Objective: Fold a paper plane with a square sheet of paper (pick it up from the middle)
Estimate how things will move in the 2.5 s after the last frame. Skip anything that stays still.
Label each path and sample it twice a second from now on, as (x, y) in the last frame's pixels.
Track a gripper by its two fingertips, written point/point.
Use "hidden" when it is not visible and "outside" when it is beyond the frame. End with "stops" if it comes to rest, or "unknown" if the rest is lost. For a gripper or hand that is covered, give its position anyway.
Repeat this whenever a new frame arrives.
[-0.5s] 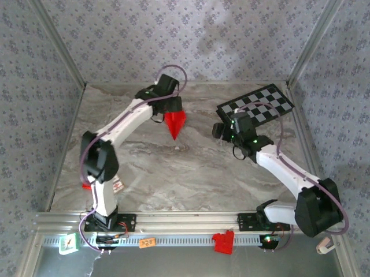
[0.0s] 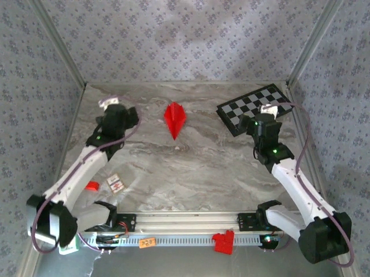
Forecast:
robot's left gripper: (108, 116)/(130, 110) (85, 145)/(105, 135) (97, 138)/(117, 133) (104, 136)/(123, 133) (104, 132)/(124, 130) (104, 133)/(124, 131)
robot's right gripper: (247, 116)/(270, 121) (262, 140)/(282, 148) (256, 135)/(276, 140) (248, 135)/(268, 137) (248, 130)/(268, 132) (248, 130)/(267, 132)

